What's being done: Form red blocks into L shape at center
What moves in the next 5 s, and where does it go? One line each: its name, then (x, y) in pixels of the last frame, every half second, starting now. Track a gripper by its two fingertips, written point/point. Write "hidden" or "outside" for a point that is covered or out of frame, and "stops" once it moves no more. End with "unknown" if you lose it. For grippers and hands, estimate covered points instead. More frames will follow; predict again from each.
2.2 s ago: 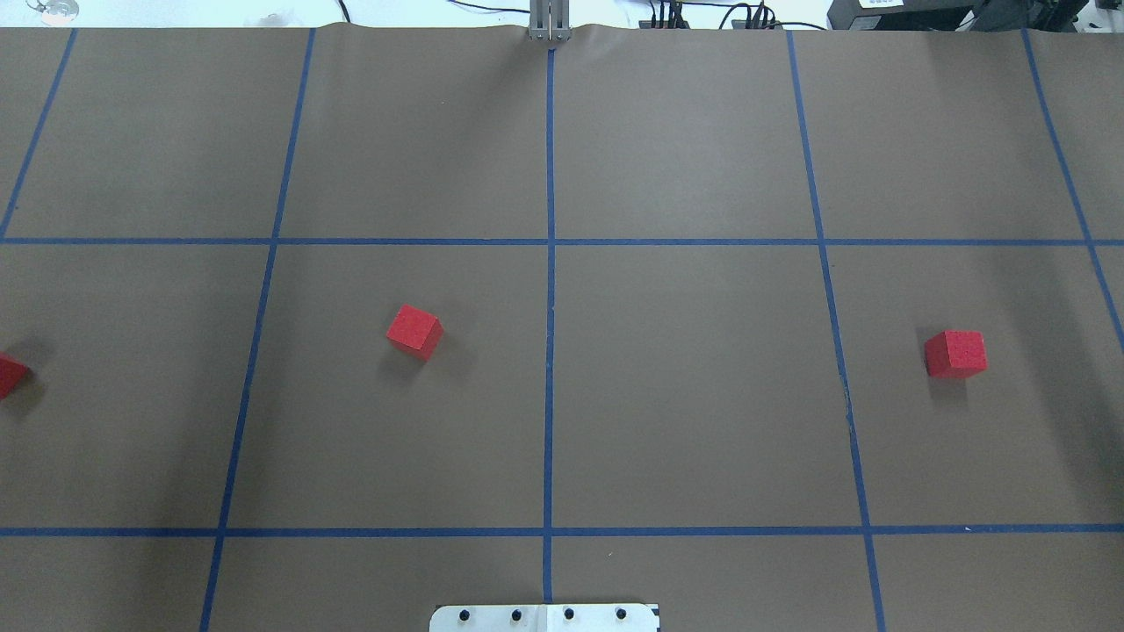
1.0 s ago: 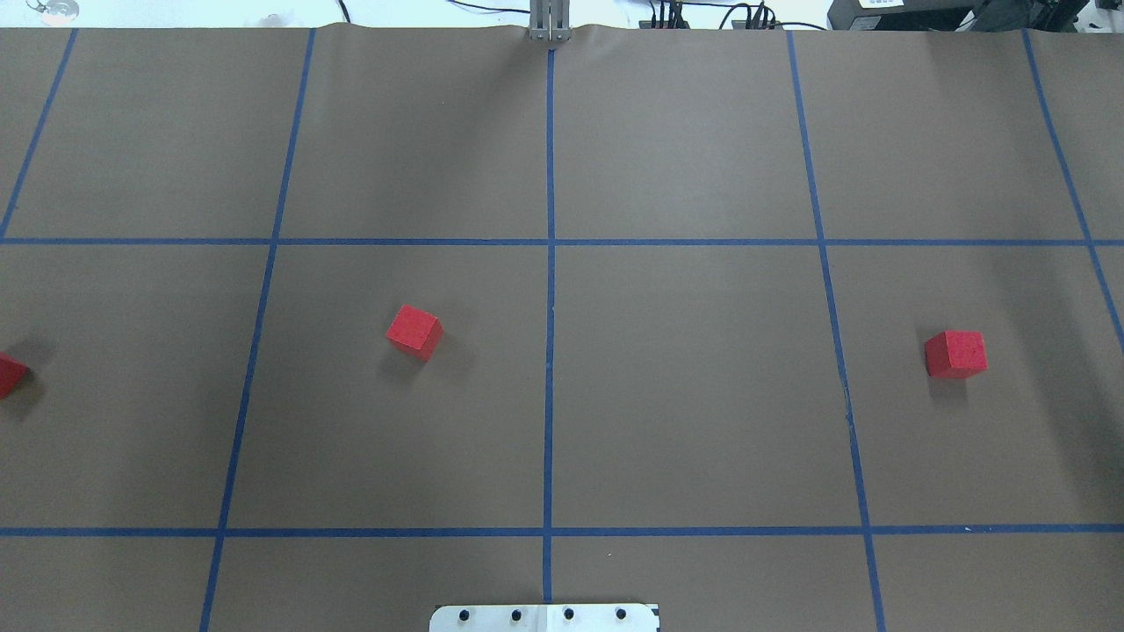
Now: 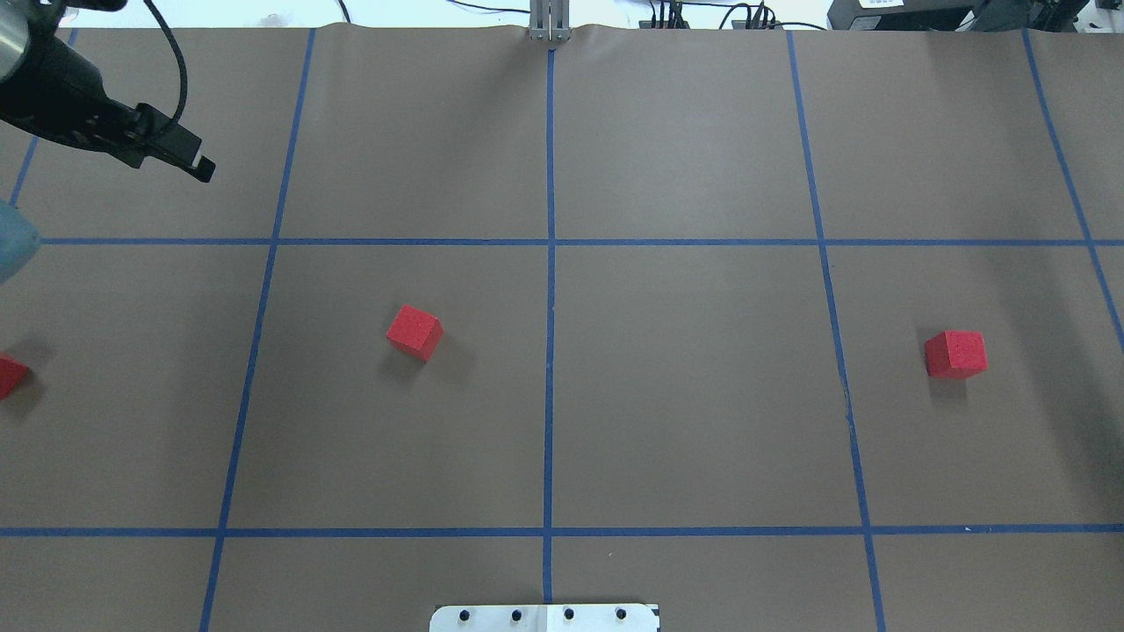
red cube: (415, 332) (415, 332) (415, 332) (415, 332) (415, 332) (415, 332) (430, 320) (451, 305) (480, 288) (527, 271) (529, 272)
robot's left gripper: (176, 177)/(241, 190) (290, 238)/(357, 255) (351, 289)/(417, 306) (377, 302)/(440, 317) (381, 311)/(443, 326) (387, 324)/(445, 340) (395, 328)/(439, 340) (405, 310)/(441, 317) (466, 286)/(504, 285) (508, 271)/(546, 268) (510, 271)/(547, 269)

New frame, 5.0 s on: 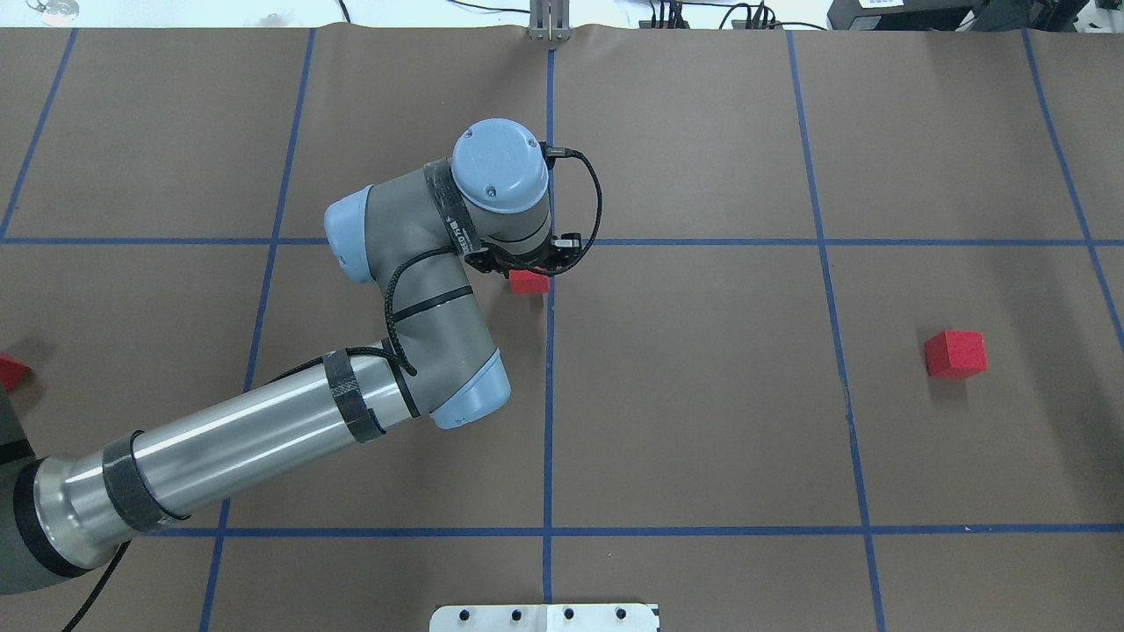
robot's left gripper: (510, 271)/(547, 269) (519, 269)/(556, 268) (529, 266)/(565, 265) (528, 267)/(565, 266) (520, 260)/(583, 259) (471, 206)/(541, 203) (323, 165)/(397, 171) (277, 162)/(350, 170) stops
robot's right gripper: outside outside outside outside outside outside outside (1087, 256)/outside (1036, 305)/(1095, 312) (989, 348)/(1051, 347) (953, 363)/(1021, 362)

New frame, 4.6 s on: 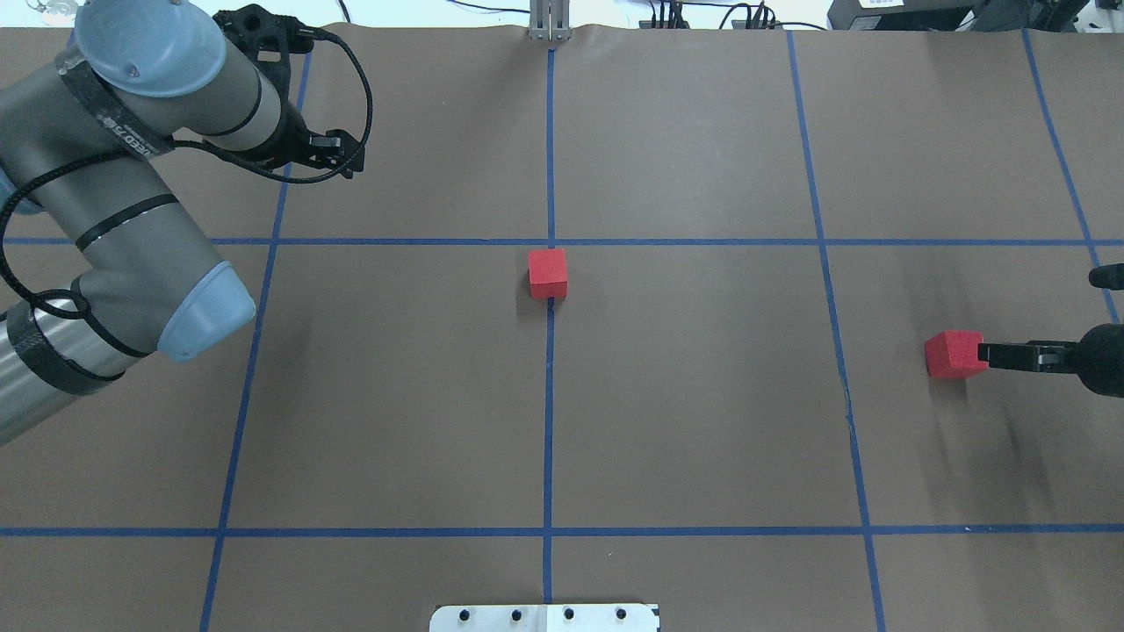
red cube: (955, 355) (955, 355) (955, 355) (955, 355) (955, 355) (955, 355) (954, 353) (926, 320) (821, 265) (665, 269) hidden
robot's left gripper: (275, 163)/(348, 170) (272, 167)/(344, 174) (273, 170)/(344, 177) (274, 172)/(345, 179) (272, 175)/(343, 181) (272, 176)/(342, 182) (273, 175)/(344, 182) (272, 173)/(342, 180) (252, 184)/(321, 192) (198, 175)/(266, 185) (179, 170)/(247, 182)
robot's right gripper: (981, 351)/(1044, 350) (953, 364)/(1021, 363) (932, 365)/(999, 362) (934, 370)/(1001, 365) (932, 370)/(993, 365) (927, 366)/(980, 362) (933, 365)/(977, 362) (920, 340)/(956, 337) (805, 272)/(841, 271) (649, 281)/(690, 275) (563, 334)/(602, 325)

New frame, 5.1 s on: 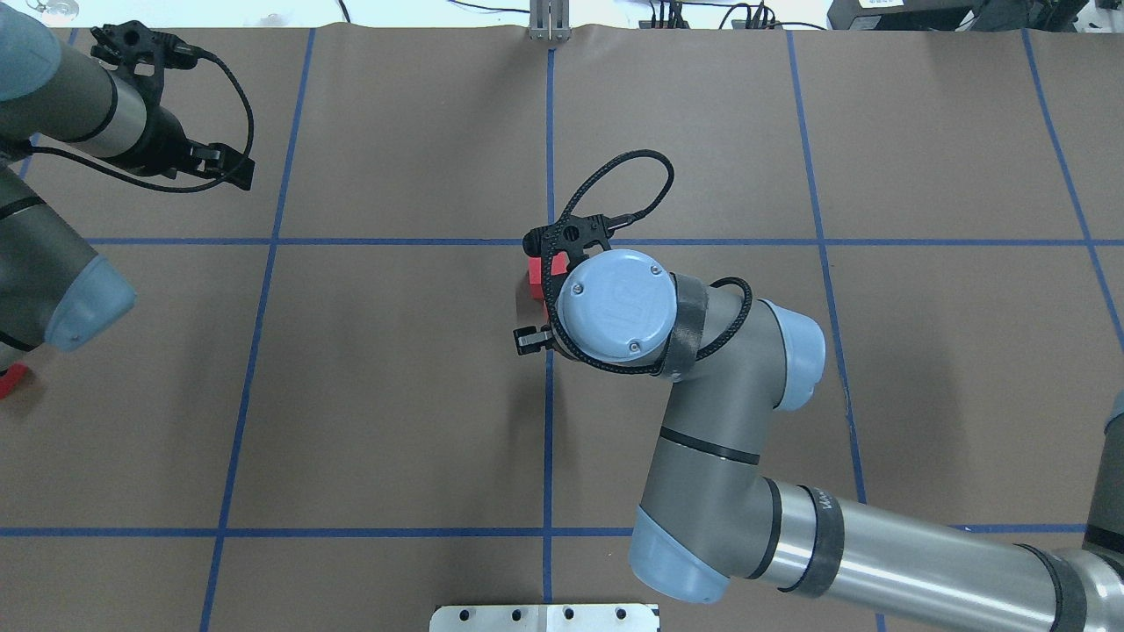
robot's right gripper: (551, 338)/(590, 328) (524, 337)/(562, 332) (524, 333)/(562, 329) (534, 329)/(572, 325) (538, 324)/(575, 320) (529, 316)/(565, 312) (529, 313)/(565, 309) (531, 309)/(568, 305) stops

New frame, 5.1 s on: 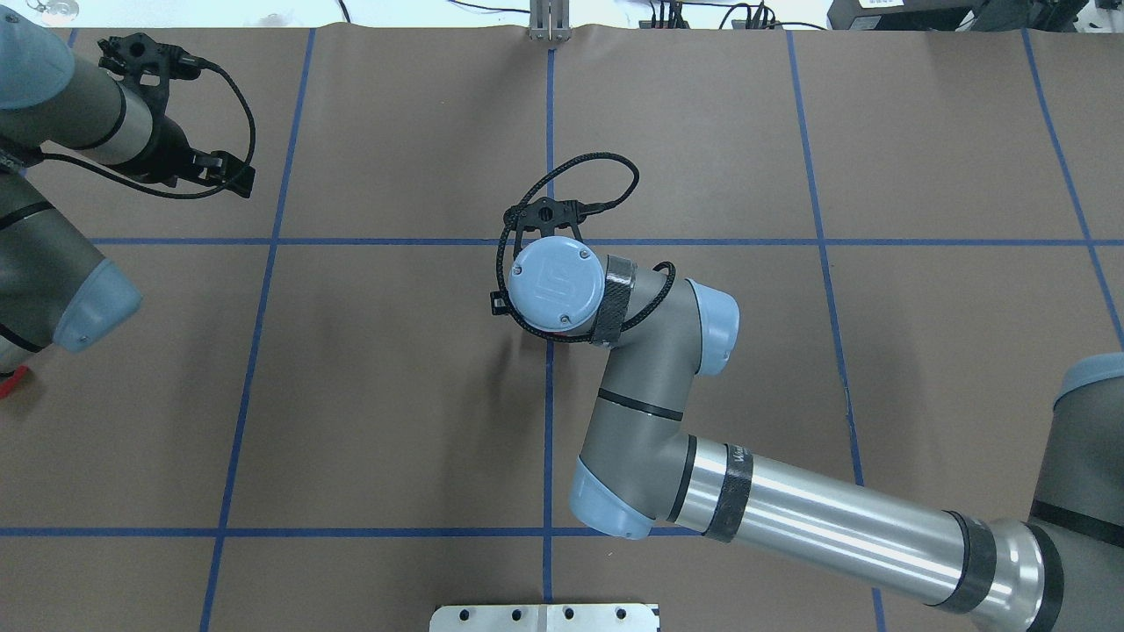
robot's left gripper: (178, 179)/(246, 190) (179, 179)/(247, 189) (179, 179)/(247, 189) (172, 175)/(240, 186) (72, 195)/(141, 211) outside/(11, 322) outside outside outside outside outside
robot's right gripper: (527, 305)/(574, 300) (517, 304)/(581, 298) (515, 302)/(580, 295) (513, 281)/(580, 276) (552, 230)/(624, 225) (611, 216)/(682, 210) (627, 223)/(697, 217) stops

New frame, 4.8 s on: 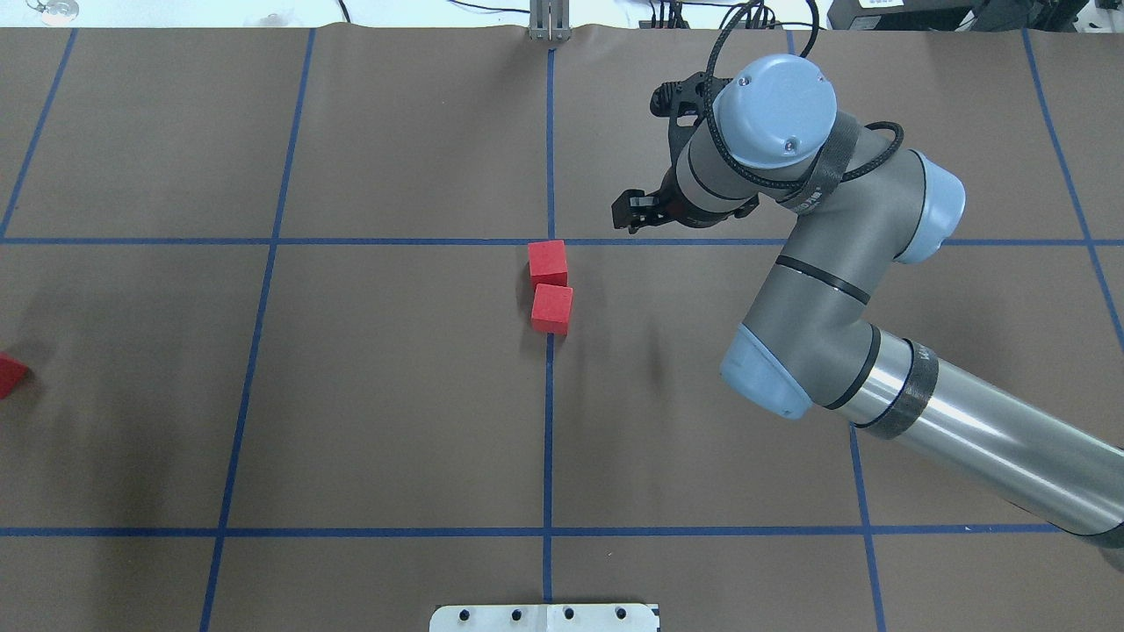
red cube: (2, 376) (2, 376) (2, 376) (2, 376) (18, 364) (60, 336) (101, 308) (209, 222) (343, 196) (437, 220) (470, 238)
robot's left gripper: outside outside outside/(2, 376) outside/(3, 383) outside/(3, 387) outside/(23, 383) (78, 330)/(110, 324) (197, 232)/(229, 214) (339, 205)/(372, 183) (425, 236)/(449, 210) (469, 246)/(477, 213)
robot's right gripper: (632, 226)/(701, 220) (634, 227)/(702, 221) (635, 228)/(703, 221) (635, 230)/(703, 224) (636, 232)/(704, 225) (637, 232)/(705, 225) (638, 231)/(706, 225) (648, 234)/(716, 227) (655, 232)/(723, 227) (668, 231)/(735, 227) (682, 217)/(750, 216)

